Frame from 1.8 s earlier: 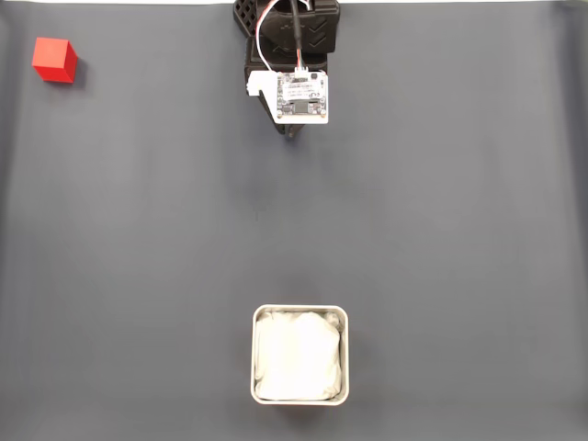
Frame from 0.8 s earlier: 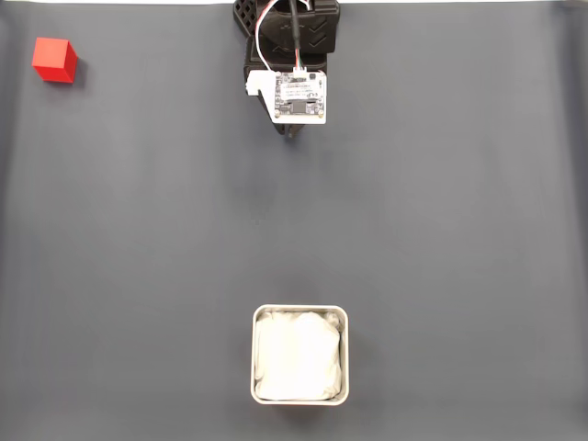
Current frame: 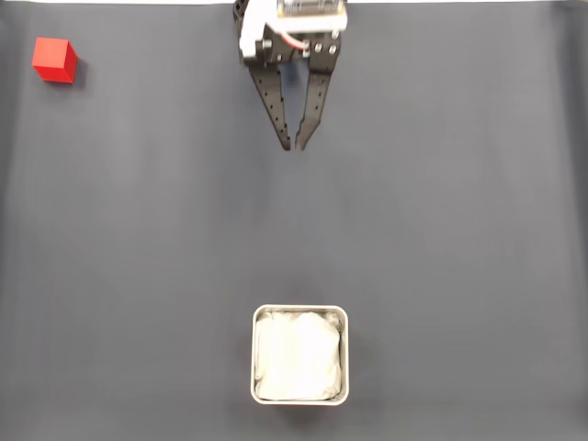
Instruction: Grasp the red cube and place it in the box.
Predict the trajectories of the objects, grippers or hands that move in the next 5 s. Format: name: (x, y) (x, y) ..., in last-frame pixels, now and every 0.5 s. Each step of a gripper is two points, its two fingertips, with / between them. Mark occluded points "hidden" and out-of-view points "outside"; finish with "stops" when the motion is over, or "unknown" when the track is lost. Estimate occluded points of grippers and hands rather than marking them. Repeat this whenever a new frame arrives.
black robot gripper: (287, 150)/(300, 150) (287, 135)/(300, 136) (244, 132)/(256, 135) (201, 128)/(212, 134) (158, 109)/(167, 117) (128, 88)/(135, 97) (102, 59)/(106, 70) (78, 27)/(80, 39) (66, 0)/(66, 9) (56, 5)/(55, 14) (44, 12)/(39, 36)

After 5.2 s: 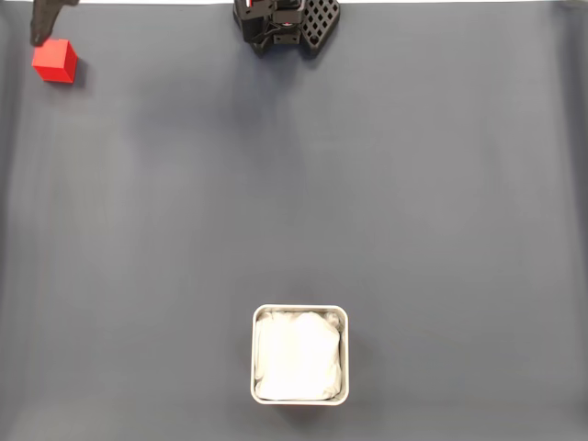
red cube: (55, 60) (55, 60) (55, 60) (55, 60) (55, 60) (55, 60) (55, 60) (56, 56) (52, 54) (42, 59) (32, 82)
black robot gripper: (43, 11)/(36, 45) (49, 11)/(38, 55) (50, 19)/(38, 68) (54, 28)/(41, 79) (54, 33)/(39, 87) (55, 35)/(37, 92) (55, 37)/(38, 86) (53, 37)/(40, 73) (47, 38)/(36, 69) (36, 42)/(28, 75) (25, 64)/(22, 100)

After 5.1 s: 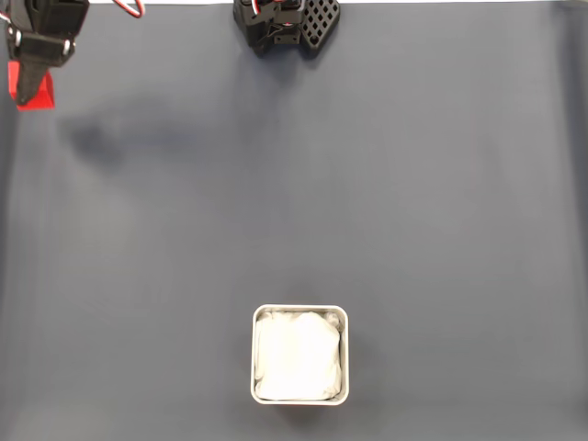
red cube: (31, 85) (36, 123) (58, 177) (81, 231) (115, 282) (163, 324) (198, 349) (241, 357) (281, 356) (295, 350) (300, 349)
black robot gripper: (24, 67)/(21, 104) (25, 107)/(30, 144) (42, 162)/(60, 199) (60, 218)/(90, 255) (92, 271)/(132, 304) (140, 318)/(188, 343) (175, 348)/(227, 366) (215, 358)/(268, 372) (256, 359)/(310, 370) (271, 356)/(324, 363) (277, 355)/(329, 361)

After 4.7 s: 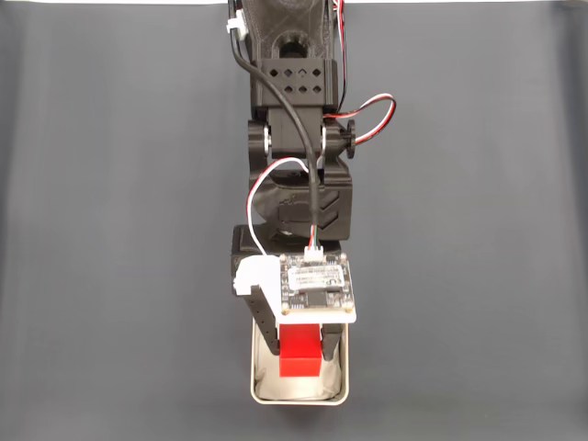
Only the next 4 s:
red cube: (300, 348) (300, 349) (296, 358) (291, 367) stops
black robot gripper: (277, 355)/(328, 361) (277, 355)/(330, 360) (277, 352)/(372, 339) (277, 349)/(414, 319) (277, 348)/(415, 318) (277, 348)/(405, 323) (310, 273)/(324, 273) (295, 184)/(307, 184) (288, 148)/(297, 152)

